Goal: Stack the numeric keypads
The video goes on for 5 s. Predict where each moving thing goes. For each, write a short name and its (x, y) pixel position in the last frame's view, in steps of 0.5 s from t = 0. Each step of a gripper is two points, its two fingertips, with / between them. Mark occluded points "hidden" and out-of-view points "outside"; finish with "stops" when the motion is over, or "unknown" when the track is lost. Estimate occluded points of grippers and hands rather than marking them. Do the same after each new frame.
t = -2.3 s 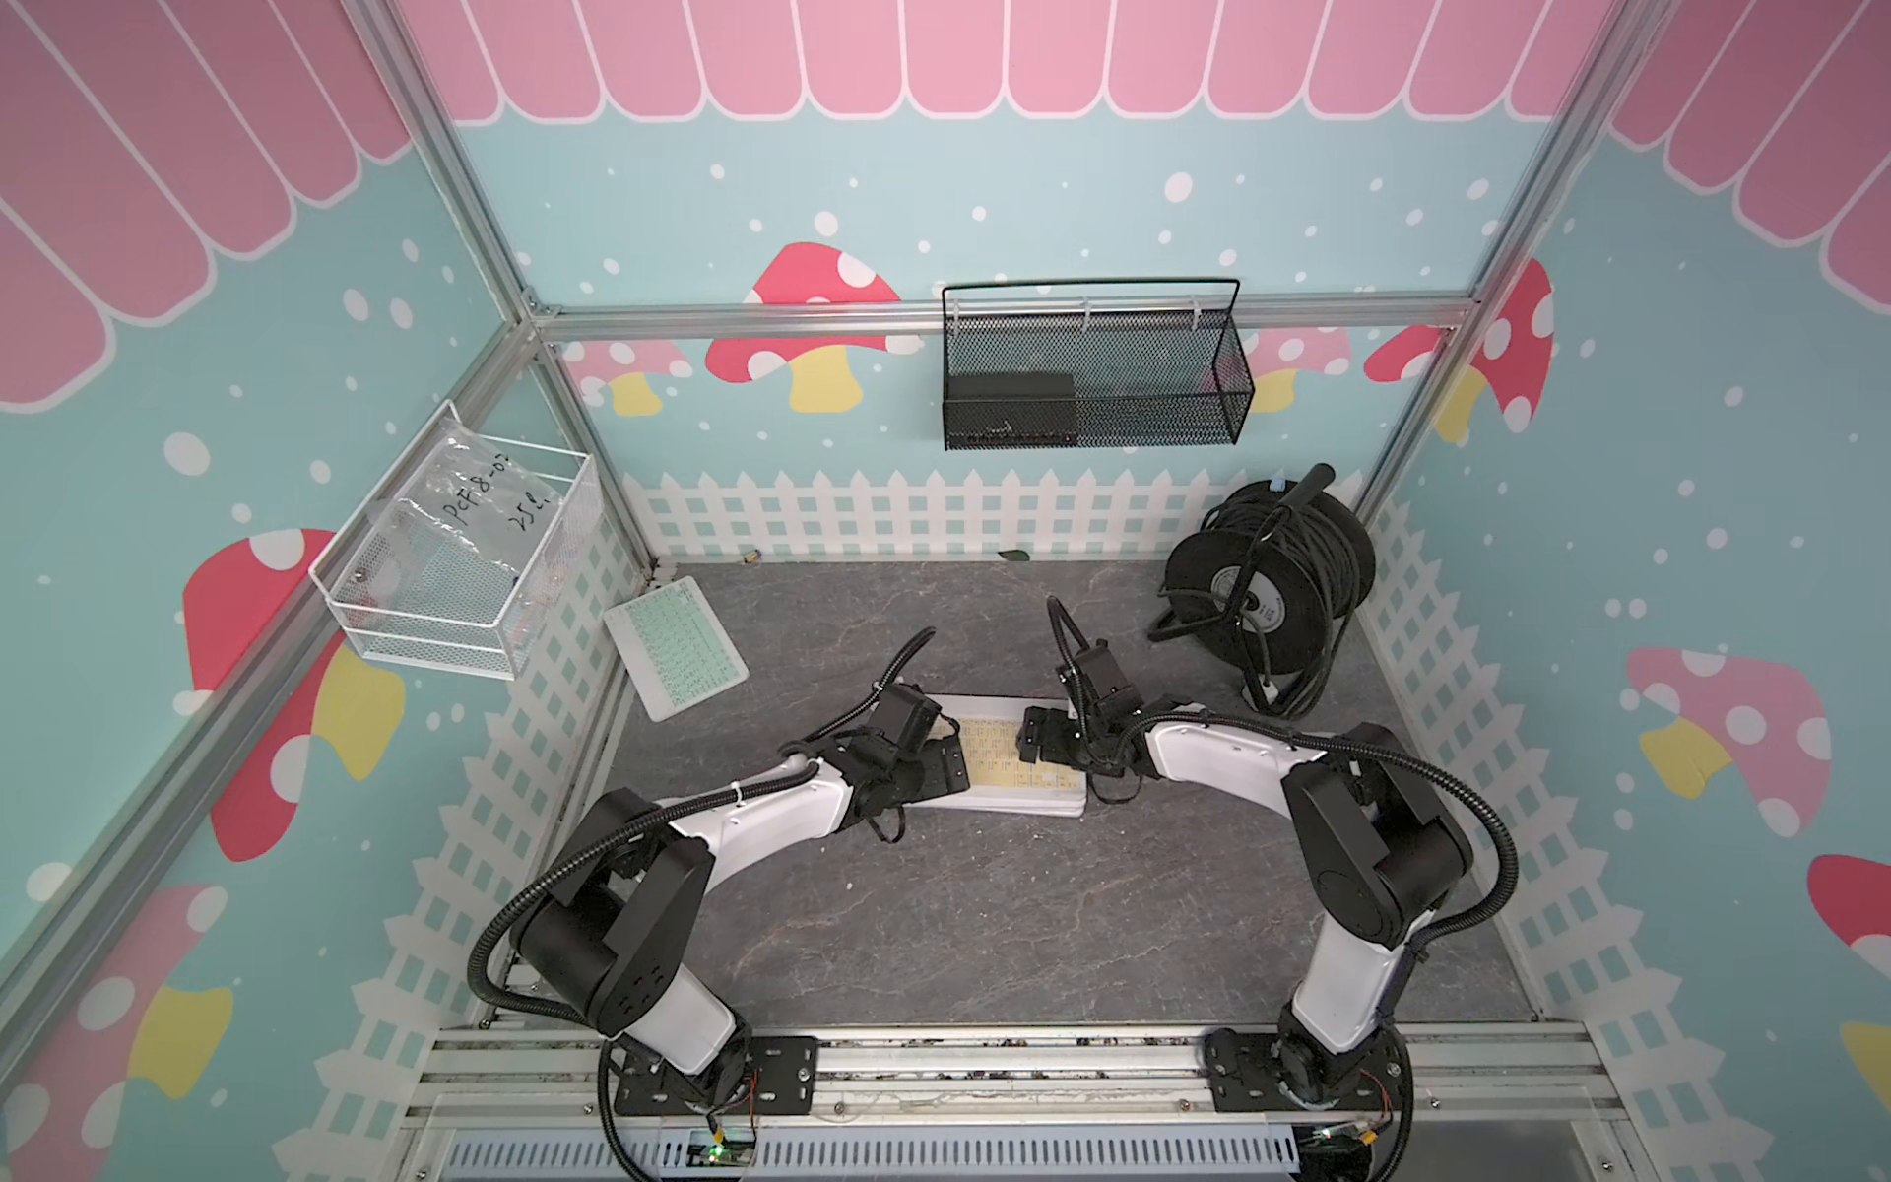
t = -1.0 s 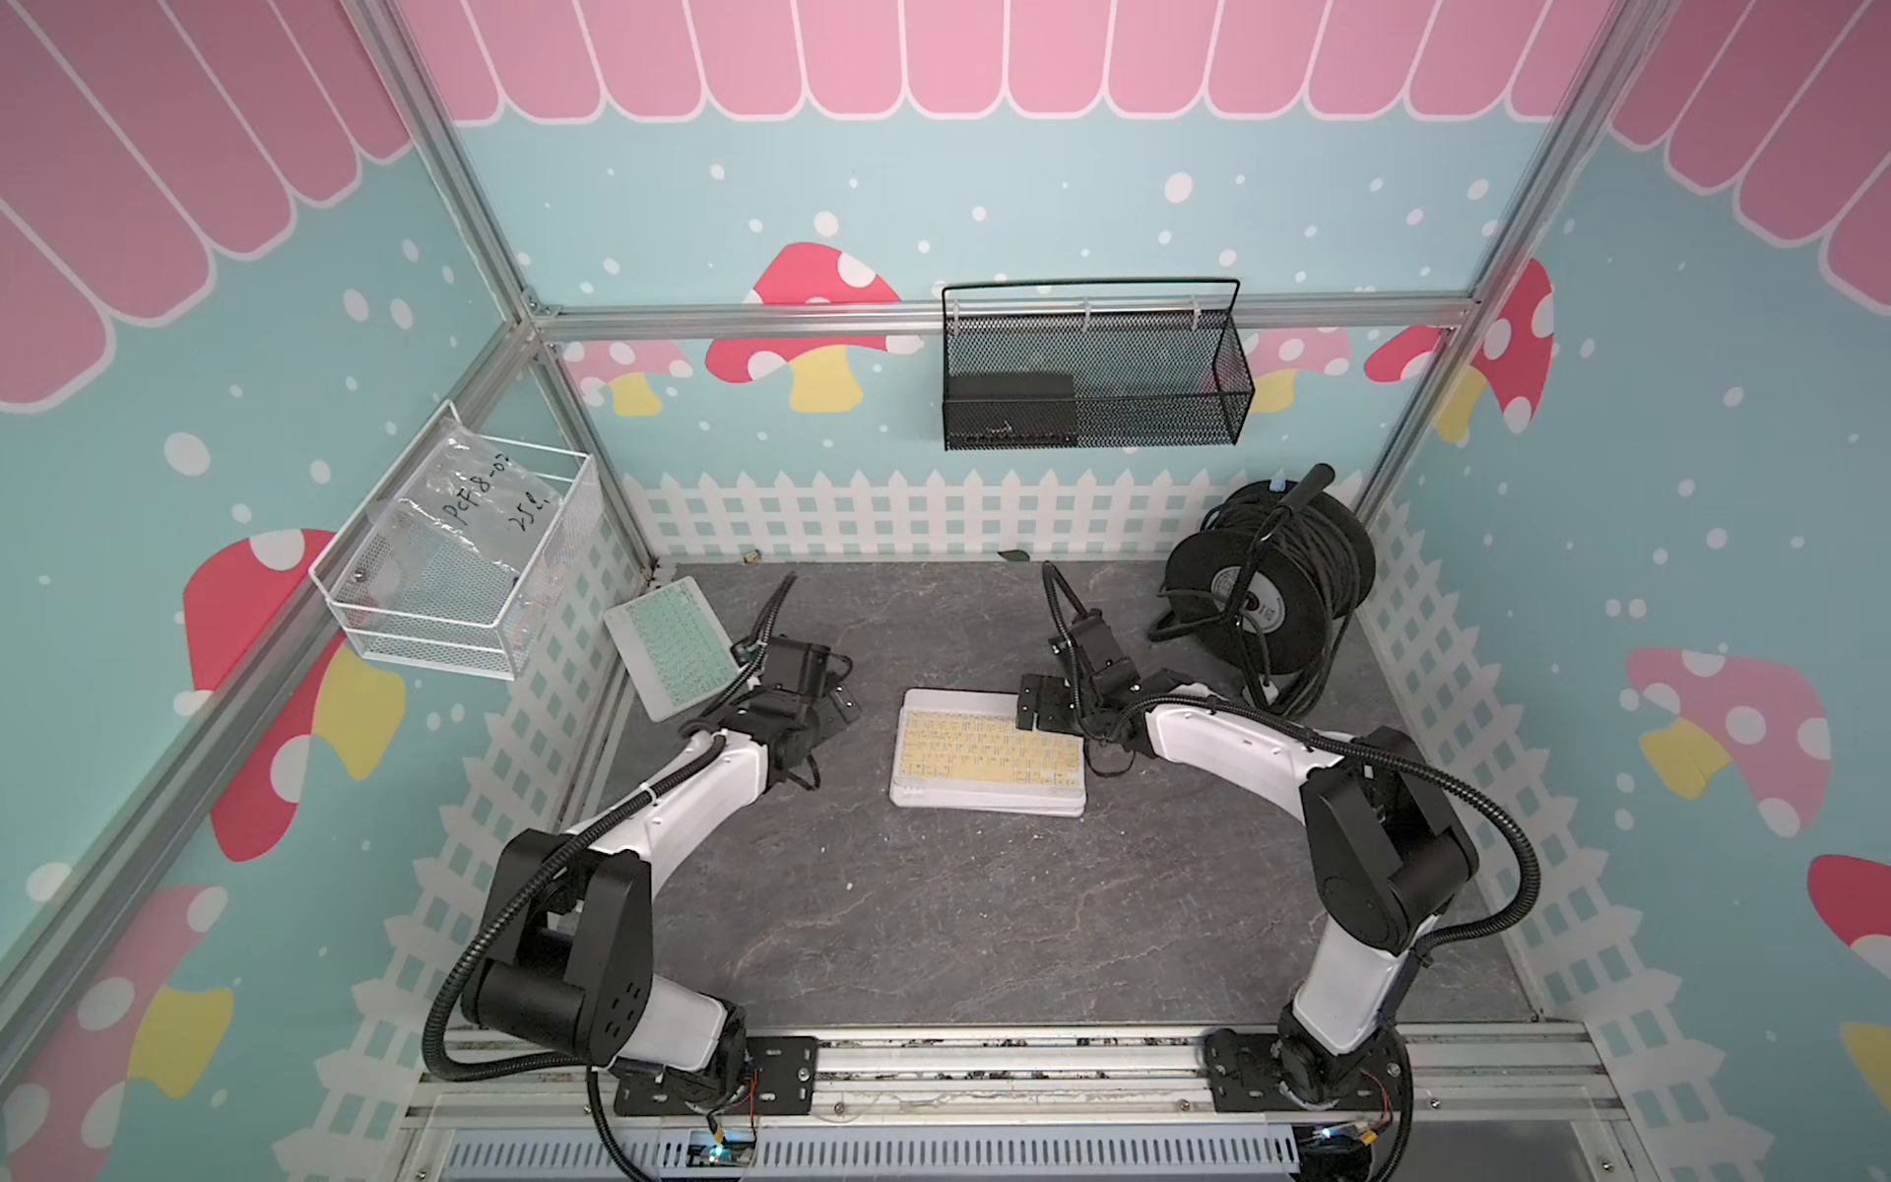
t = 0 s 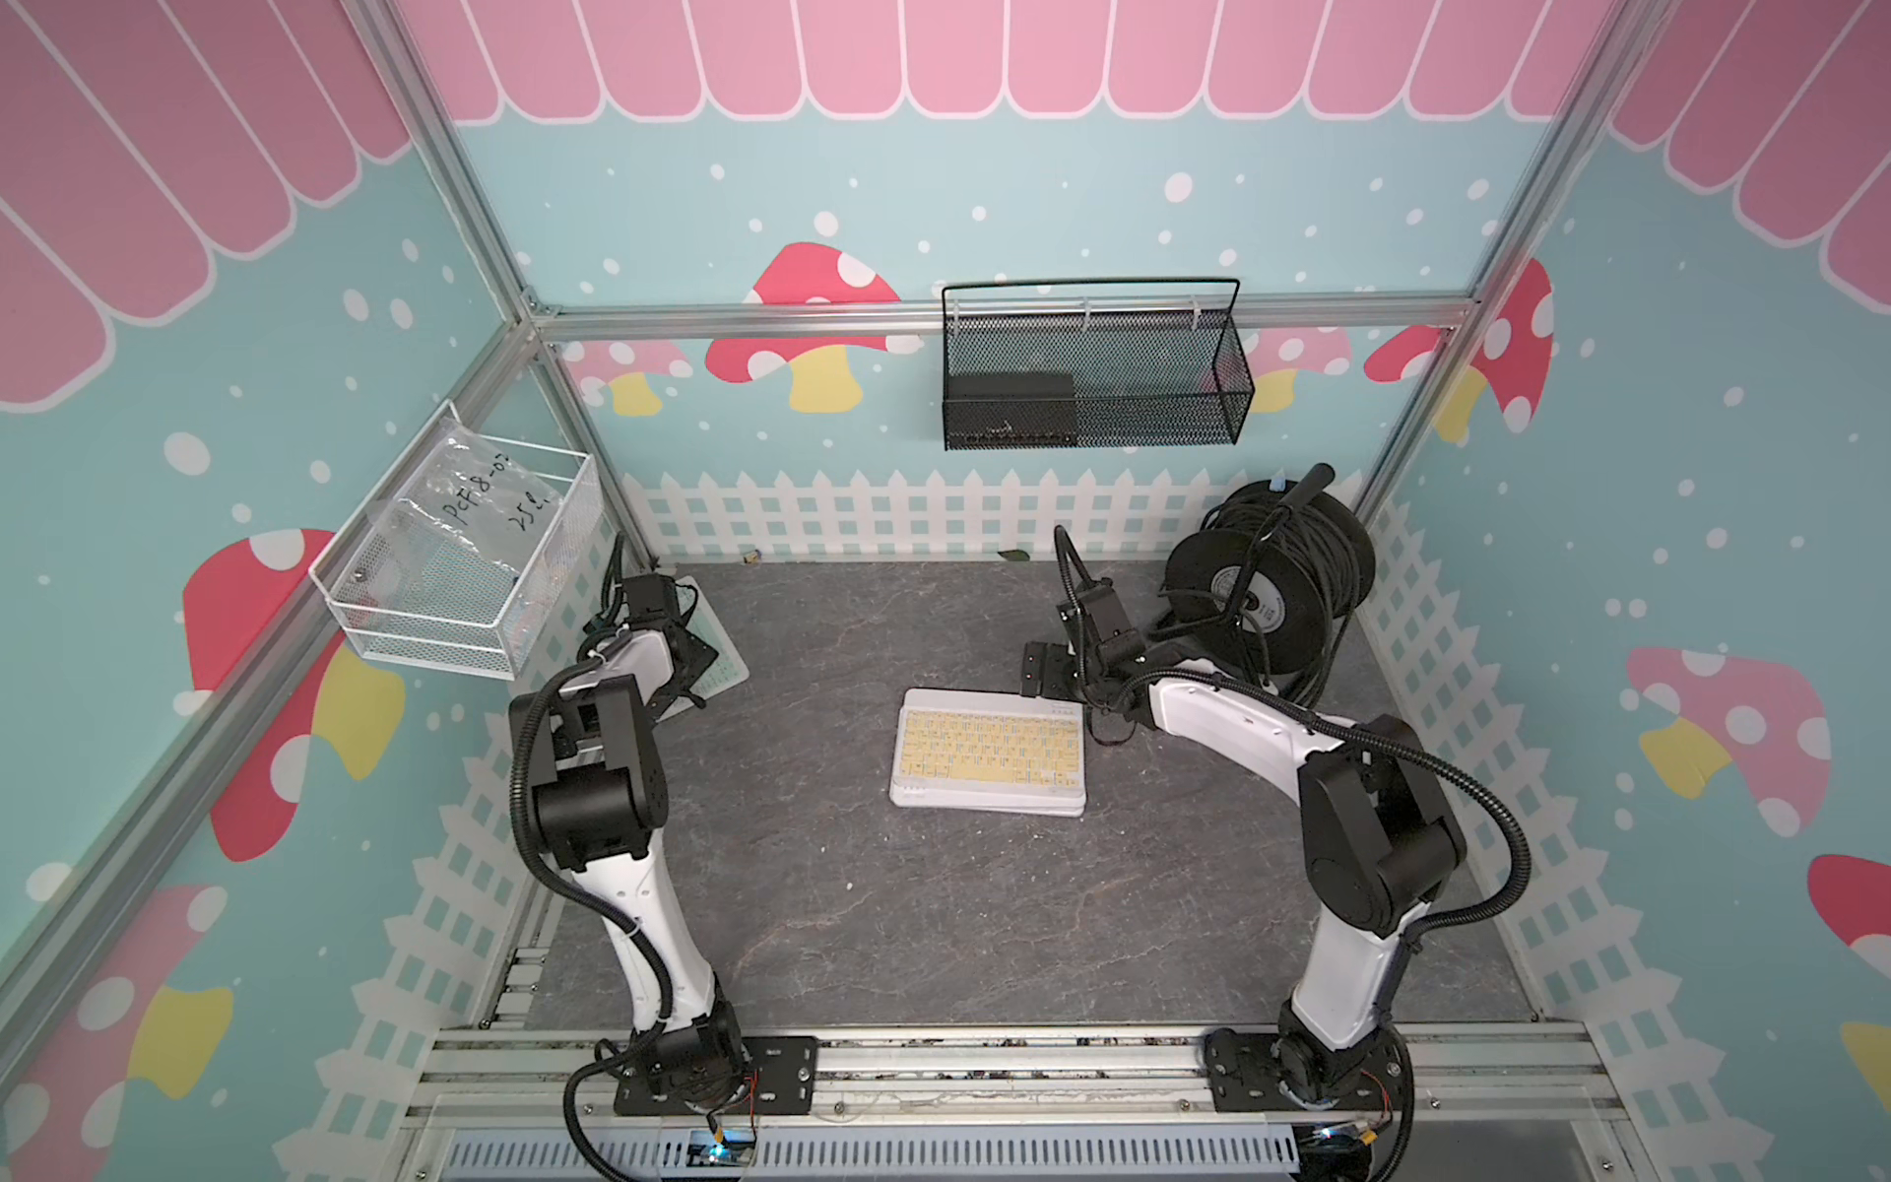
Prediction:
mint green keypad: (677, 647) (679, 644) (713, 622) (731, 607) (735, 602) (740, 600) (786, 586) (858, 578) (902, 579) (915, 580) (960, 603)
robot's left gripper: (641, 712)/(686, 663) (632, 694)/(673, 653) (677, 661)/(722, 632) (792, 633)/(843, 623) (679, 631)/(726, 599) (680, 635)/(712, 593) (717, 611)/(739, 564) (868, 610)/(905, 577) (789, 595)/(828, 560) (833, 593)/(868, 559) (883, 613)/(924, 587)
robot's right gripper: (1024, 668)/(1091, 676) (1040, 668)/(1105, 678) (1051, 669)/(1116, 681) (1067, 673)/(1133, 686) (1025, 614)/(1083, 624) (966, 595)/(1015, 599) (975, 636)/(1023, 640) (987, 626)/(1036, 631) (982, 585)/(1030, 594) (956, 582)/(996, 593) (989, 625)/(1034, 634)

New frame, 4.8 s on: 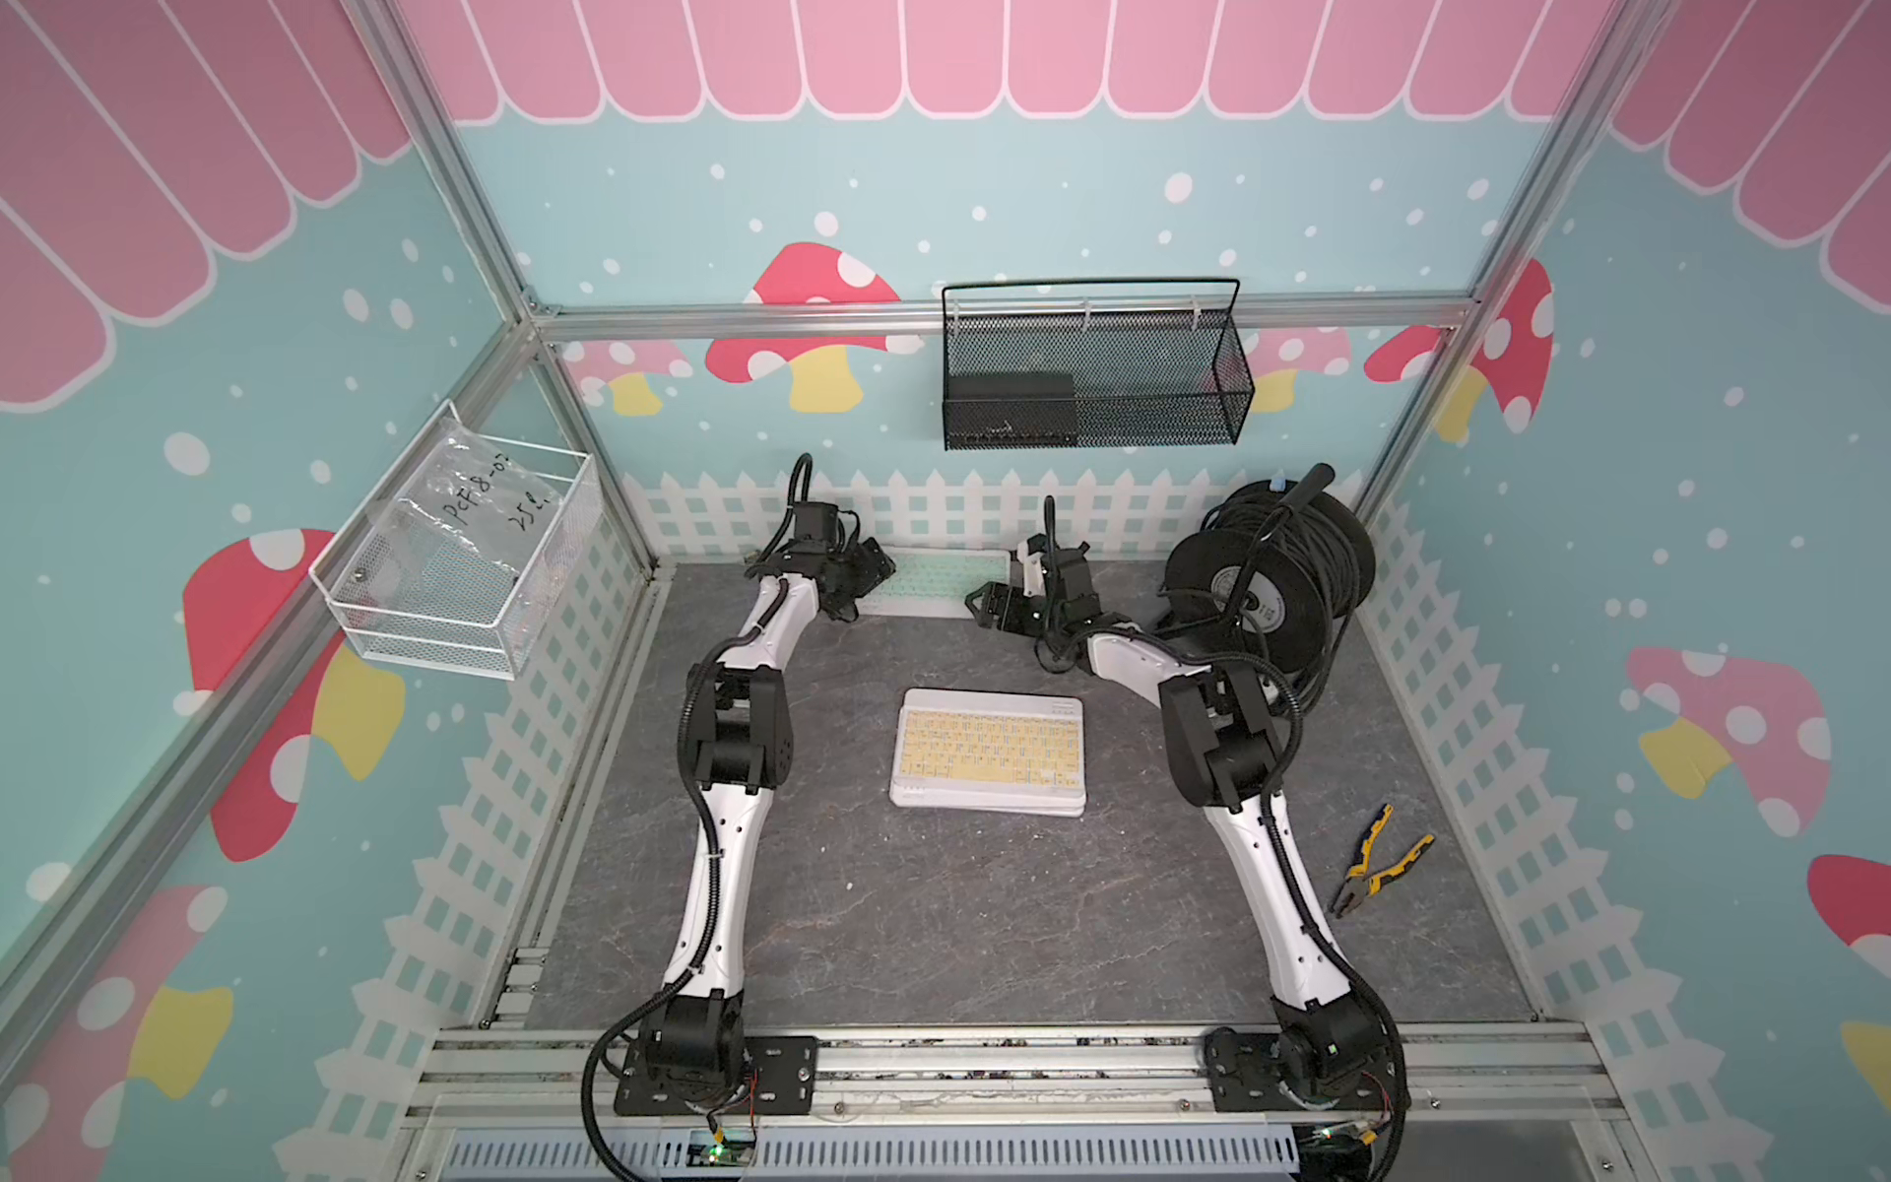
mint green keypad: (931, 582) (980, 628) (994, 646) (998, 645) (1006, 632) (1013, 611) (1013, 594) (969, 609) (936, 611) (910, 604) (885, 597)
robot's left gripper: (857, 596)/(894, 566) (907, 651)/(951, 626) (909, 650)/(959, 632) (912, 648)/(963, 636) (931, 646)/(977, 622) (968, 531)/(986, 497) (1013, 562)/(1022, 527) (1003, 598)/(1030, 569) (958, 624)/(1000, 601) (798, 586)/(842, 558) (778, 595)/(818, 564)
robot's right gripper: (966, 599)/(1008, 608) (1018, 658)/(1068, 668) (1026, 621)/(1081, 631) (1025, 632)/(1081, 642) (1031, 619)/(1080, 632) (1029, 614)/(1069, 635) (1007, 636)/(1042, 657) (1004, 636)/(1038, 659) stops

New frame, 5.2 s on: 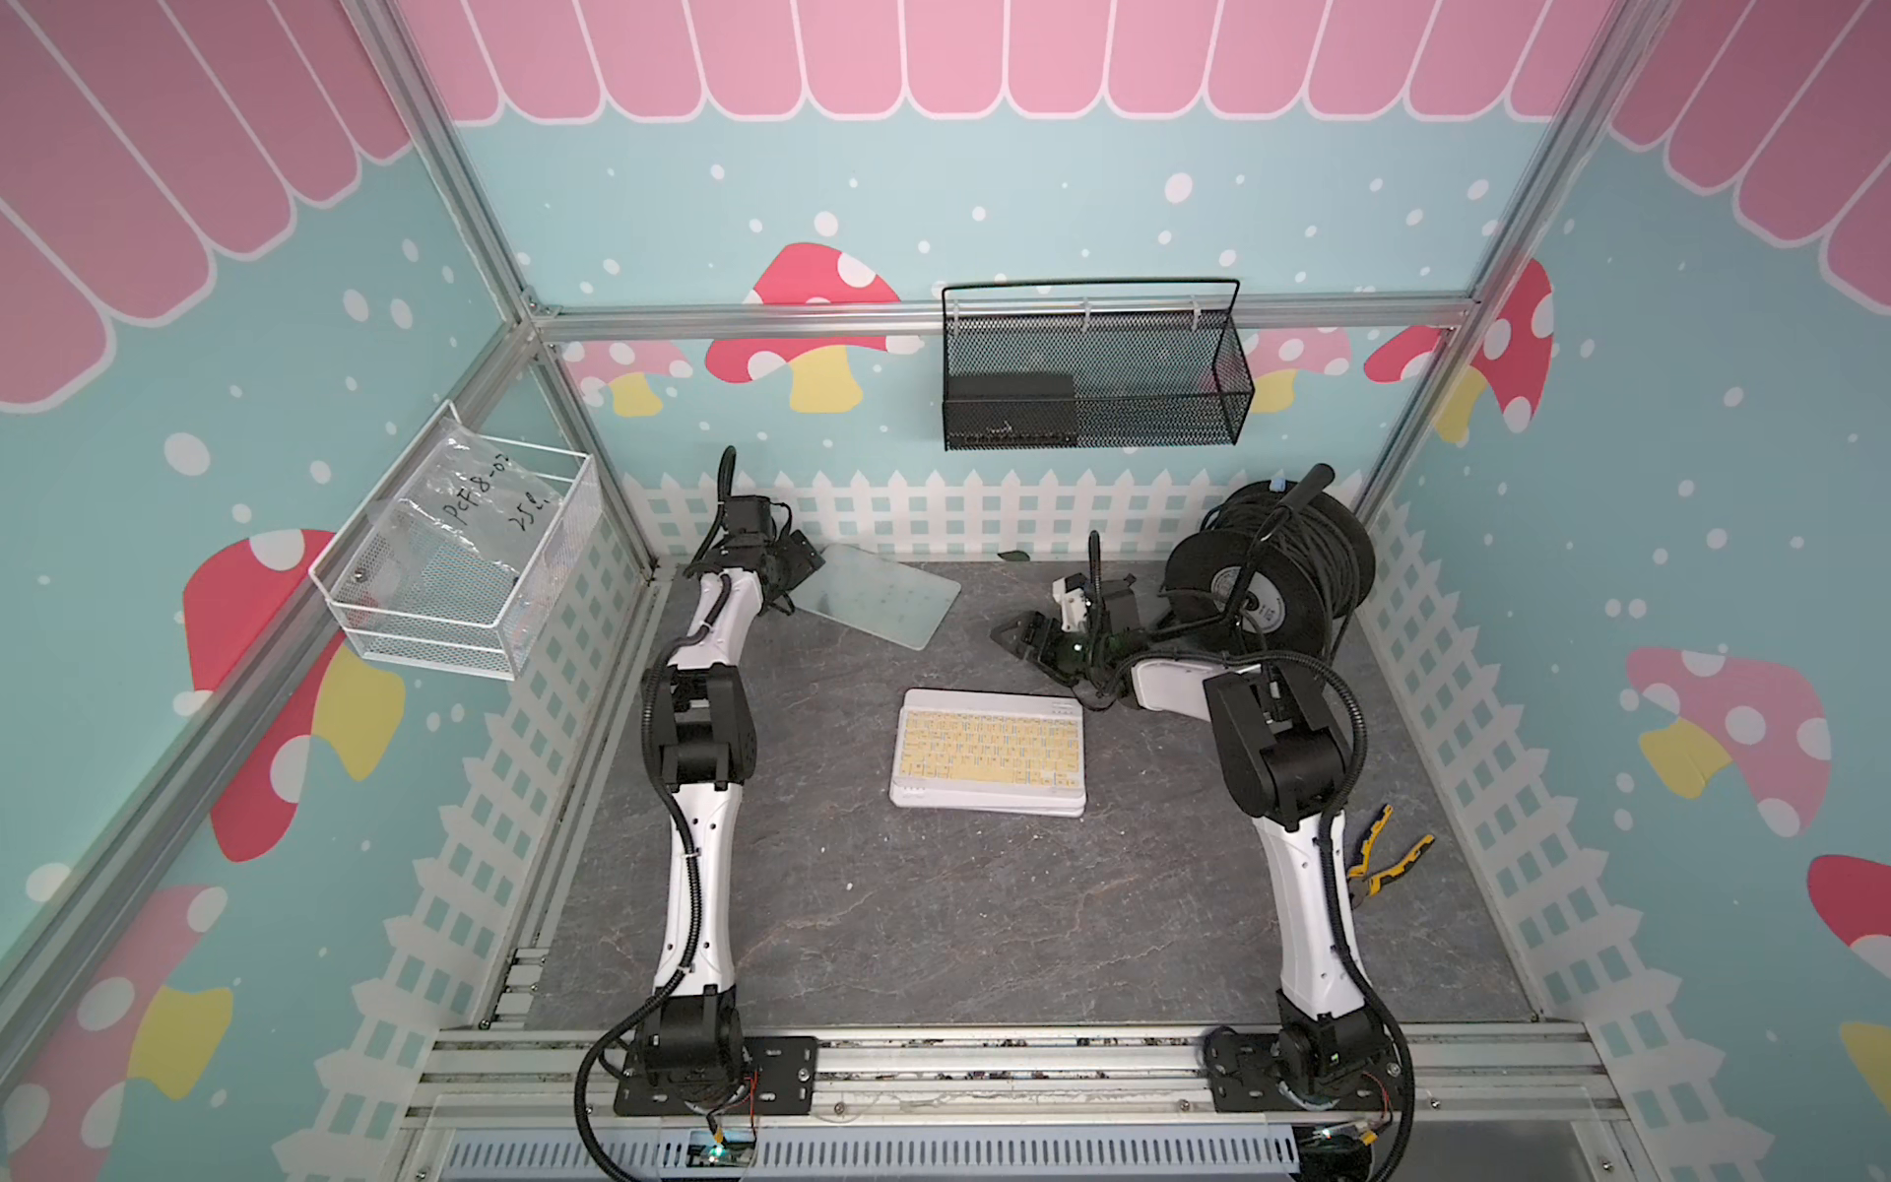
mint green keypad: (875, 594) (928, 590) (984, 593) (1006, 594) (1018, 590) (1043, 558) (1071, 600) (1093, 686) (1080, 681) stops
robot's left gripper: (772, 589)/(812, 555) (834, 591)/(875, 565) (920, 608)/(966, 593) (919, 609)/(965, 594) (916, 619)/(961, 603) (886, 621)/(937, 598) (959, 595)/(1022, 580) (1009, 605)/(1070, 586) (1048, 622)/(1094, 603) (1050, 636)/(1068, 627) (1049, 648)/(1053, 646)
robot's right gripper: (994, 633)/(1028, 655) (989, 605)/(1023, 625) (1007, 598)/(1046, 618) (1038, 609)/(1048, 624) (1046, 609)/(1047, 612) (1082, 569)/(1085, 571) (1079, 591)/(1087, 591) (1081, 632)/(1089, 630) (1074, 642)/(1081, 638) (1048, 656)/(1055, 652) (1026, 670)/(1058, 647)

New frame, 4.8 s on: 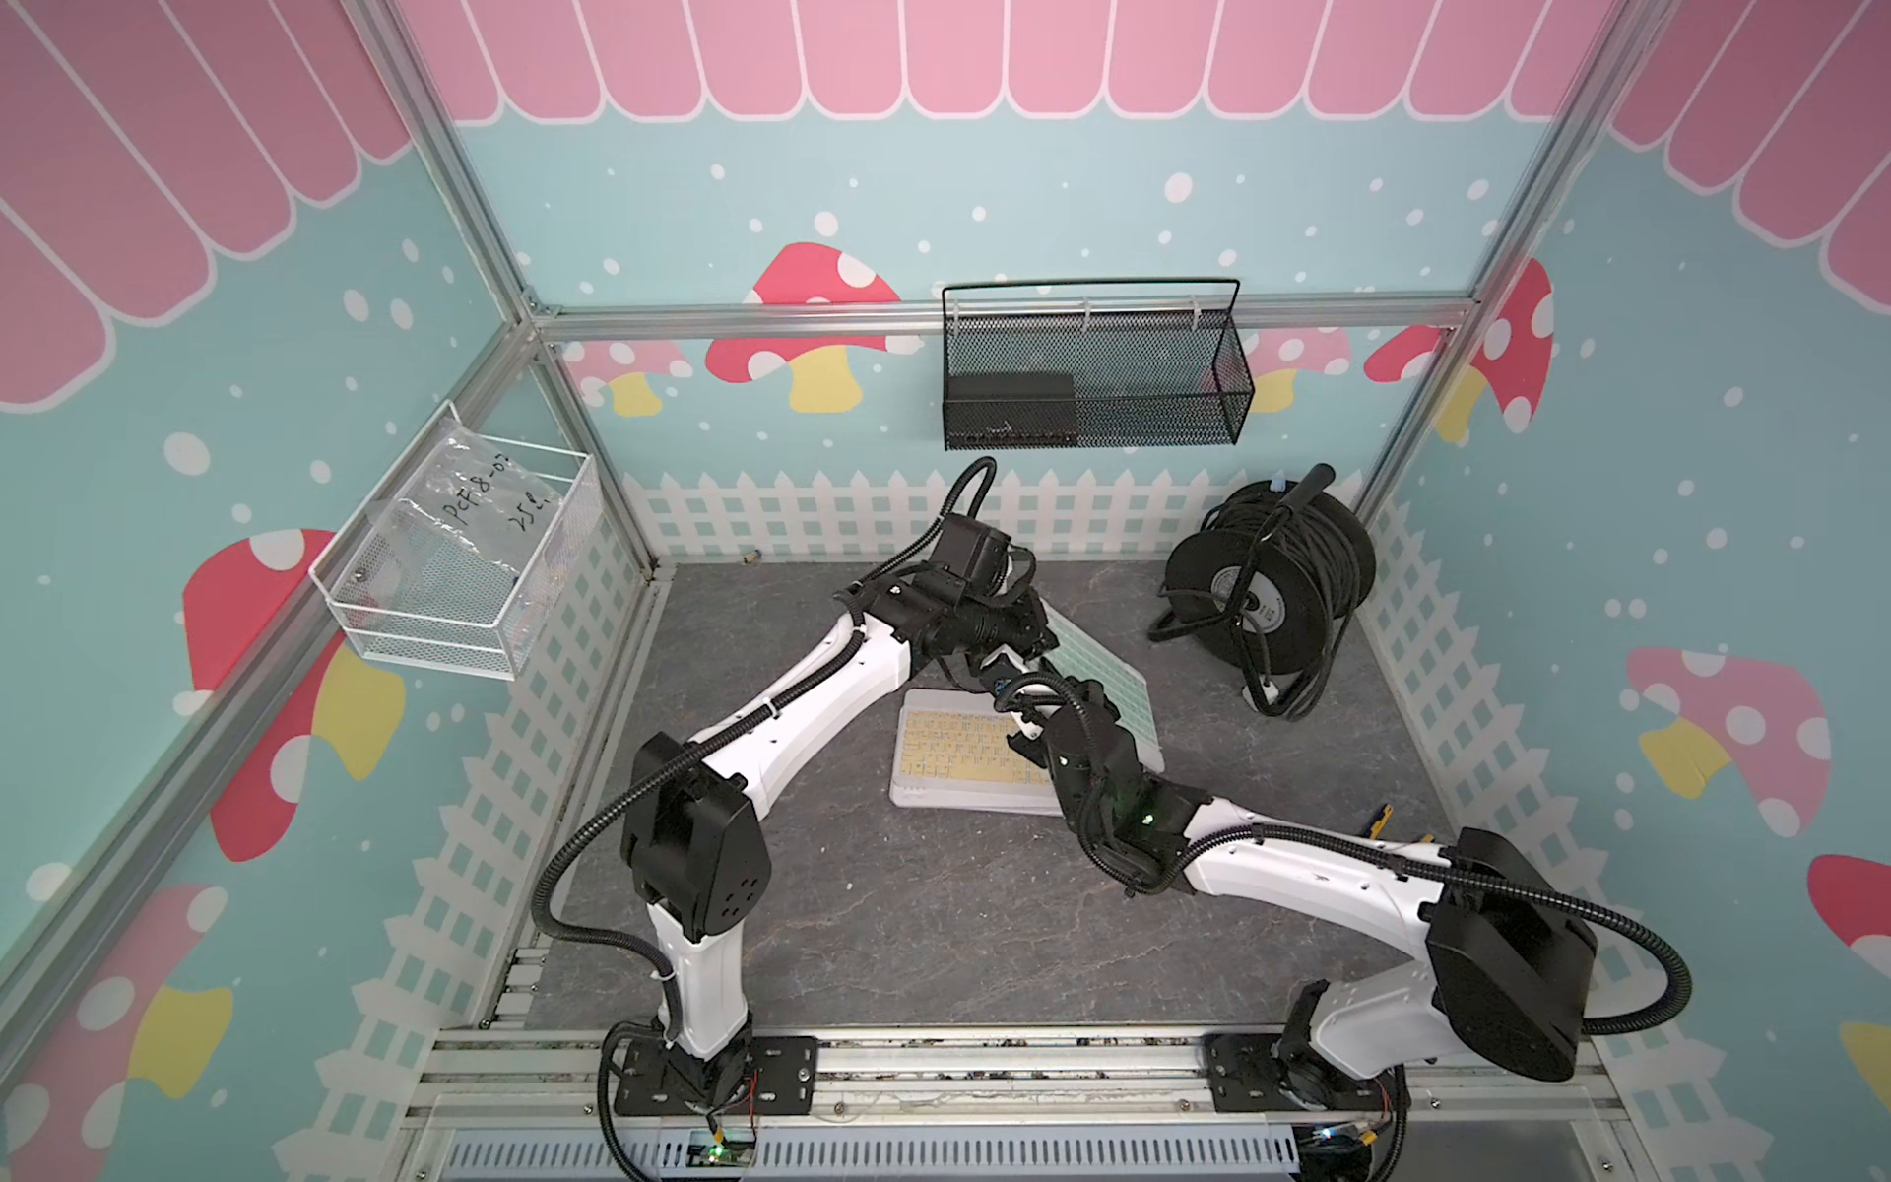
mint green keypad: (1075, 689) (1064, 683) (1022, 691) (1013, 717) (1018, 726) (1023, 731) (1028, 724) (1019, 720) (1006, 712) (999, 693) (1004, 637)
robot's left gripper: (1052, 645)/(1056, 643) (1031, 643)/(1033, 641) (969, 664)/(970, 662) (964, 690)/(966, 689) (974, 713)/(976, 712) (979, 690)/(982, 689) (991, 674)/(993, 672) (983, 653)/(985, 650) (983, 624)/(986, 621) (935, 599)/(944, 582) (872, 641)/(886, 610)
robot's right gripper: (1035, 667)/(1047, 659) (1012, 688)/(1064, 652) (1108, 648)/(1188, 637) (1098, 679)/(1157, 687) (1068, 649)/(1095, 628) (1054, 681)/(1058, 662) (1036, 693)/(1032, 681) (1032, 687)/(1028, 682) (1028, 684)/(1028, 683) (1021, 669)/(1021, 669) (1032, 607)/(1031, 608)

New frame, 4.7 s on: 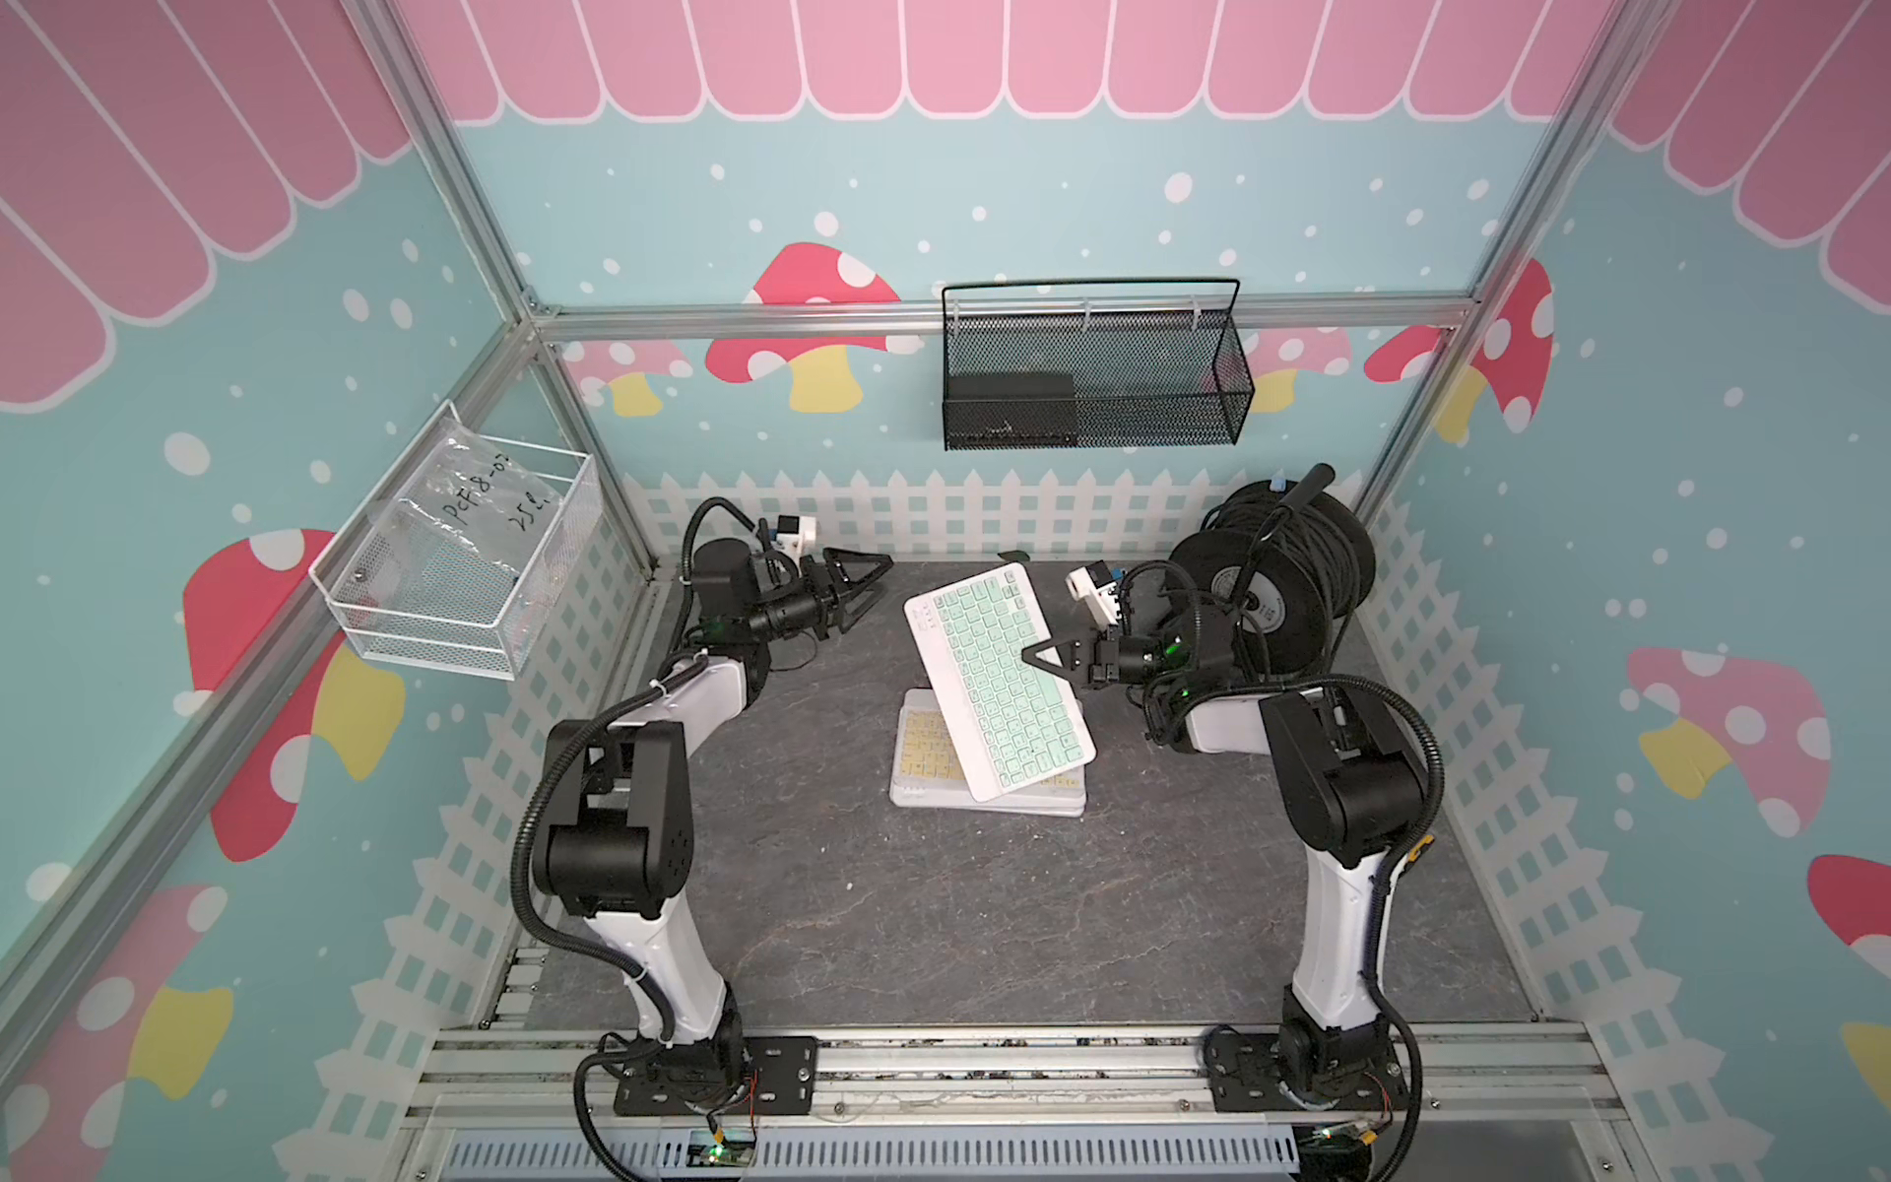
mint green keypad: (999, 680) (1008, 609) (984, 624) (990, 635) (1003, 638) (999, 626) (996, 640) (988, 654) (972, 706) (982, 725) (988, 734)
robot's left gripper: (887, 586)/(892, 562) (880, 716)/(902, 685) (900, 738)/(926, 704) (917, 705)/(937, 675) (938, 670)/(943, 662) (934, 636)/(935, 633) (931, 618)/(932, 616) (911, 644)/(911, 641) (911, 671)/(913, 669) (924, 718)/(926, 716) (932, 693)/(934, 691)
robot's right gripper: (1024, 652)/(1024, 653) (1041, 594)/(1041, 596) (1025, 613)/(1025, 615) (1029, 624)/(1028, 626) (1039, 631)/(1038, 634) (1053, 626)/(1044, 644) (1093, 611)/(1116, 640) (1108, 650)/(1146, 669) (1131, 652)/(1169, 672) (1107, 703)/(1142, 718) (1065, 743)/(1099, 757)

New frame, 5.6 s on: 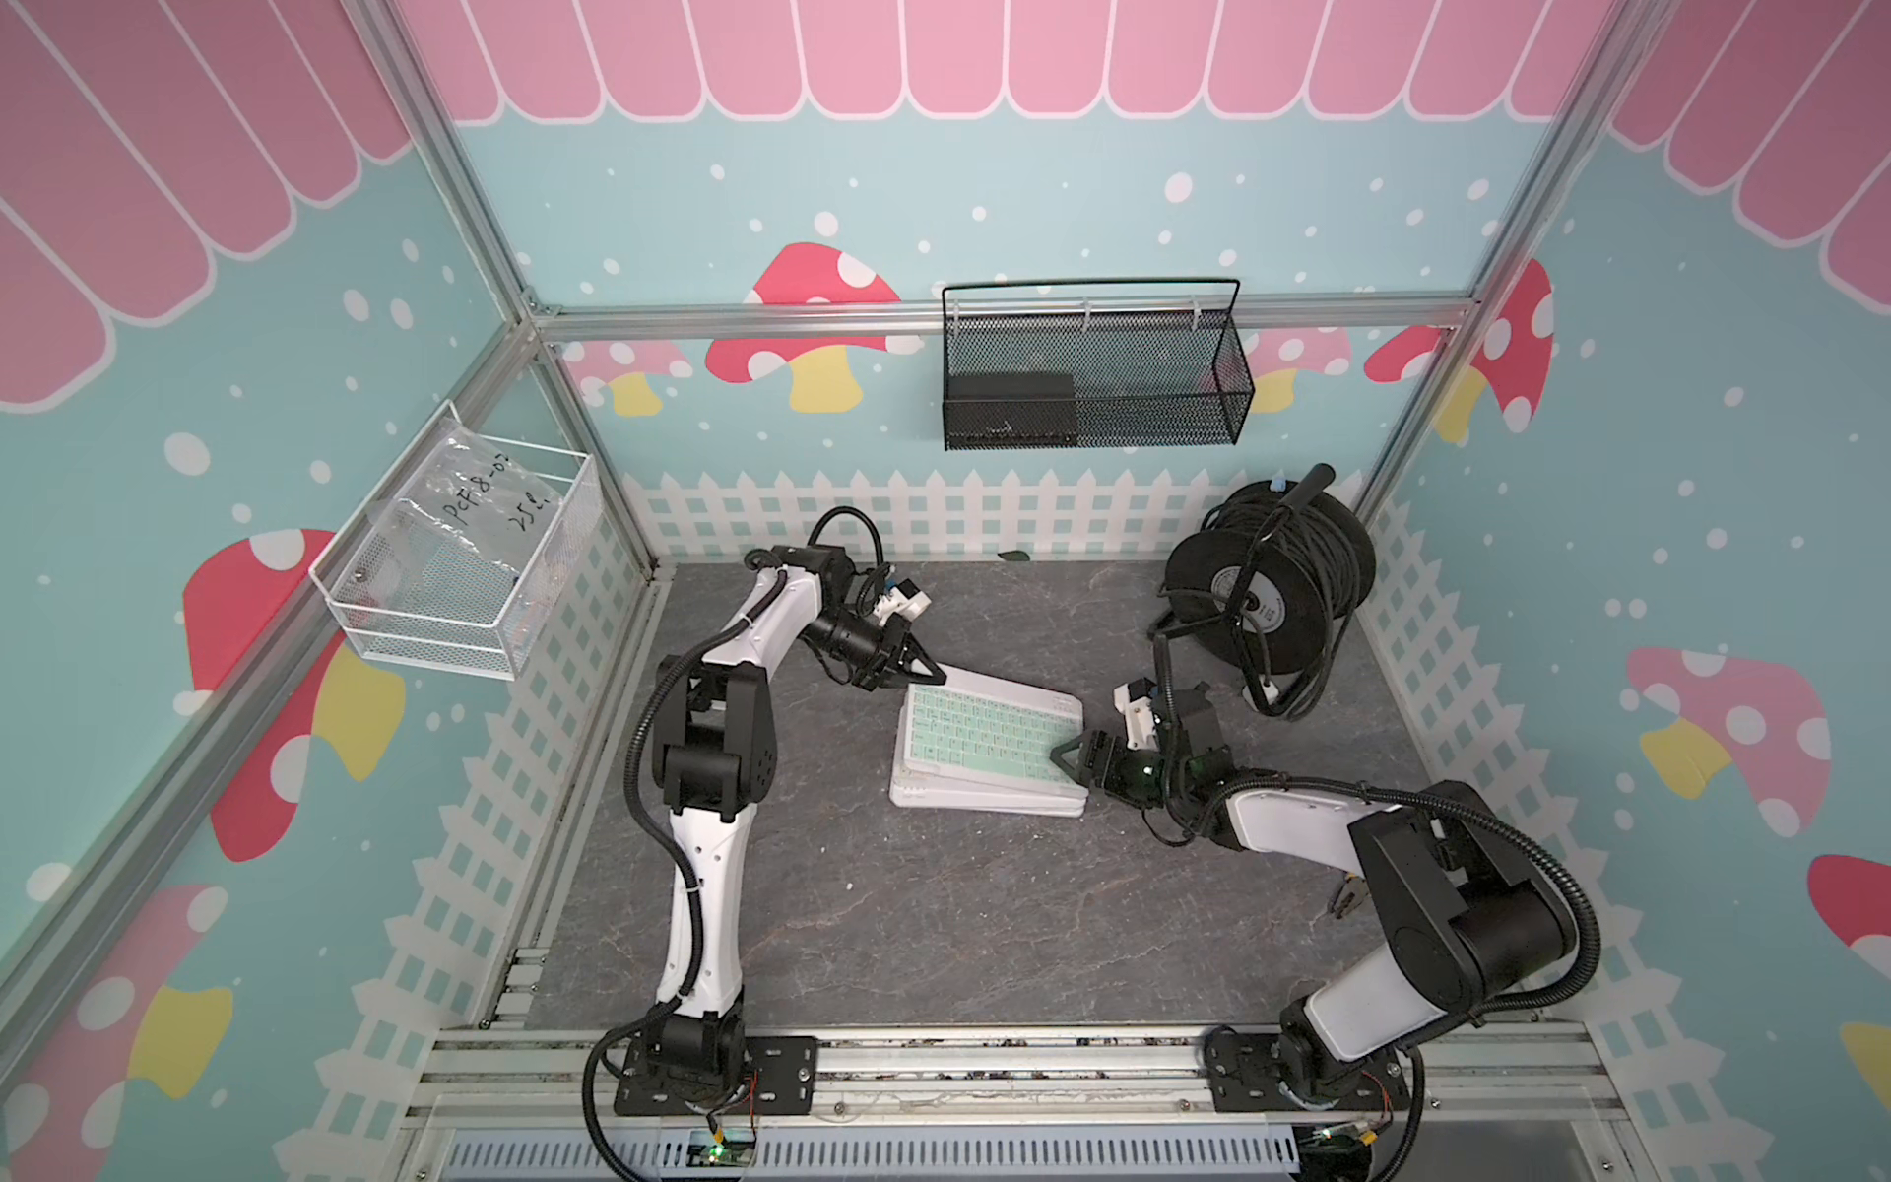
robot's left gripper: (940, 683)/(941, 681) (929, 682)/(938, 677) (911, 688)/(931, 680) (897, 687)/(932, 681) (857, 716)/(918, 694) (882, 728)/(941, 700) (904, 728)/(963, 702) stops
robot's right gripper: (1053, 754)/(1088, 770) (1048, 754)/(1083, 771) (1044, 754)/(1082, 769) (1045, 752)/(1088, 762) (1036, 717)/(1091, 726) (1032, 727)/(1090, 737) (1024, 733)/(1082, 741) (1030, 727)/(1092, 734) (1029, 737)/(1090, 744) (1022, 753)/(1085, 759) (1019, 768)/(1084, 774)

